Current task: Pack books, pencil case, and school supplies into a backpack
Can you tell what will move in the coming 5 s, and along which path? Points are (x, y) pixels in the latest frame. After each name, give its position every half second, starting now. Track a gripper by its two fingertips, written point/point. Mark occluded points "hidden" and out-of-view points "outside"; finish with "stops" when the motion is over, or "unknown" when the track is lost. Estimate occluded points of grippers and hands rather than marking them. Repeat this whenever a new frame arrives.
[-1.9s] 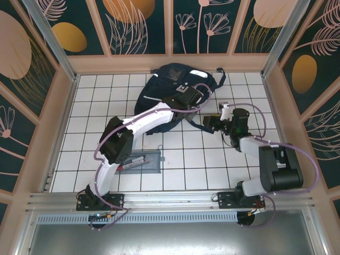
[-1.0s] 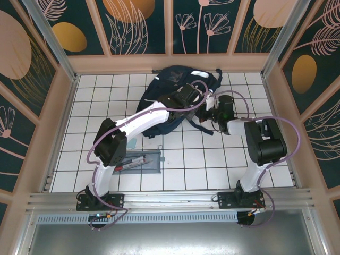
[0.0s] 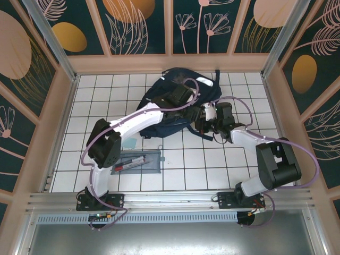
navy blue backpack: (177, 102) (180, 106) (184, 108) (188, 108) (192, 109) (195, 112) (198, 116) (205, 116) (204, 115) (202, 112) (201, 107)
left gripper: (198, 121)/(201, 113) (183, 124)/(185, 115) (175, 124)/(176, 116) (170, 123)/(171, 115) (165, 123)/(165, 114) (162, 121)/(161, 114) (163, 120)/(162, 115) (172, 114)/(169, 108) (174, 100)/(171, 93) (184, 130)/(184, 122) (187, 135)/(187, 130)
right gripper: (195, 121)/(195, 126) (193, 127)/(194, 133) (191, 131)/(191, 136) (188, 132)/(189, 138) (185, 134)/(186, 140) (179, 135)/(180, 141) (173, 137)/(174, 143) (173, 134)/(174, 141) (187, 121)/(186, 130) (191, 123)/(190, 129) (190, 120)/(189, 125)

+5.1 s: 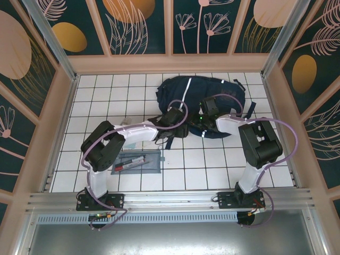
left gripper: (187, 135)/(188, 130) (184, 134)/(186, 129) (181, 133)/(184, 129) (178, 134)/(180, 130) (181, 129)/(184, 126) (181, 128)/(183, 125) (183, 122)/(184, 117) (185, 123)/(185, 118) (183, 123)/(184, 118) (183, 125)/(184, 119) (187, 127)/(188, 122)
right gripper: (189, 118)/(189, 124) (189, 118)/(189, 124) (189, 118)/(188, 123) (188, 117)/(188, 123) (187, 116)/(187, 122) (187, 115)/(187, 121) (188, 113)/(189, 121) (191, 124)/(199, 137) (193, 122)/(198, 135) (194, 124)/(196, 129) (193, 119)/(195, 123)

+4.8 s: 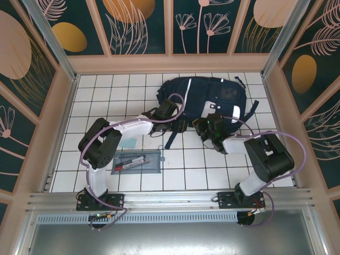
navy blue backpack: (203, 104) (202, 101) (203, 100) (203, 100) (203, 99) (203, 97) (202, 94) stops
left gripper: (186, 129)/(187, 123) (189, 125)/(189, 121) (188, 123)/(189, 119) (186, 123)/(187, 119) (181, 120)/(183, 115) (181, 120)/(182, 115) (185, 120)/(186, 114) (188, 112)/(189, 106) (189, 111)/(190, 105) (191, 109)/(192, 104) (185, 114)/(186, 108)
right gripper: (193, 122)/(195, 126) (193, 115)/(195, 119) (194, 113)/(196, 117) (194, 112)/(197, 116) (195, 113)/(197, 117) (194, 107)/(196, 111) (192, 99)/(194, 104) (192, 99)/(195, 103) (193, 97)/(195, 102) (193, 96)/(195, 100) (192, 99)/(194, 104)

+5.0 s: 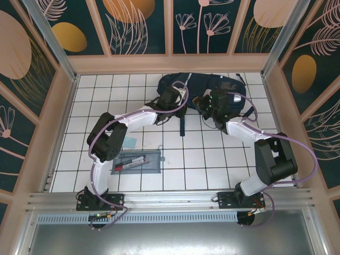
navy blue backpack: (202, 94) (202, 95) (204, 95) (203, 93) (201, 92) (201, 93) (199, 94) (198, 94) (195, 94) (198, 96) (201, 98)
left gripper: (185, 114)/(186, 108) (178, 116)/(180, 110) (173, 118)/(174, 112) (180, 122)/(181, 116) (191, 124)/(191, 118) (190, 124)/(190, 118) (183, 126)/(184, 120) (172, 121)/(172, 116) (174, 127)/(174, 122) (193, 130)/(194, 125) (204, 132)/(205, 127)
right gripper: (192, 99)/(194, 104) (195, 102)/(197, 106) (201, 103)/(203, 107) (204, 101)/(206, 106) (200, 105)/(205, 115) (193, 114)/(199, 126) (193, 114)/(195, 119) (193, 111)/(195, 115) (195, 107)/(197, 111) (204, 105)/(206, 111) (204, 118)/(209, 127)

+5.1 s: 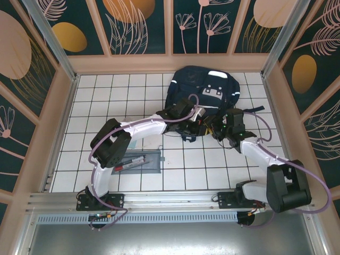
navy blue backpack: (202, 99) (202, 98) (199, 99) (176, 101) (172, 97) (169, 97) (157, 95) (161, 97) (161, 96) (161, 96) (164, 96)
left gripper: (206, 132)/(207, 127) (187, 127)/(187, 122) (177, 127)/(177, 122) (189, 131)/(190, 125) (199, 124)/(200, 118) (196, 129)/(197, 124) (158, 121)/(158, 116) (173, 126)/(173, 122) (159, 122)/(160, 117) (146, 118)/(146, 112) (140, 113)/(140, 107)
right gripper: (204, 120)/(209, 131) (206, 119)/(210, 125) (208, 117)/(210, 122) (207, 101)/(210, 107) (206, 104)/(213, 115) (199, 115)/(202, 120) (209, 110)/(211, 114) (190, 112)/(198, 122) (189, 113)/(195, 121) (188, 115)/(191, 120) (192, 113)/(193, 118)

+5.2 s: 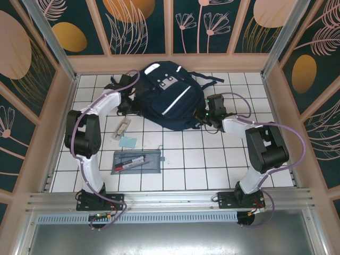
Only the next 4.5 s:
navy blue backpack: (167, 96) (168, 97) (173, 102) (177, 106) (177, 106) (175, 105) (174, 105) (171, 106) (169, 107) (170, 109)
left gripper: (140, 110)/(139, 105) (145, 101)/(146, 91) (156, 94)/(155, 85) (166, 87)/(165, 80) (176, 98)/(175, 89) (185, 112)/(185, 103) (189, 120)/(193, 116) (186, 124)/(190, 121) (182, 126)/(186, 124) (183, 126)/(187, 124)
right gripper: (194, 112)/(195, 116) (199, 96)/(201, 101) (192, 111)/(193, 117) (185, 126)/(185, 132) (197, 114)/(198, 120) (214, 95)/(216, 102) (214, 102)/(216, 109) (207, 99)/(209, 106) (201, 97)/(202, 103) (199, 104)/(200, 109)

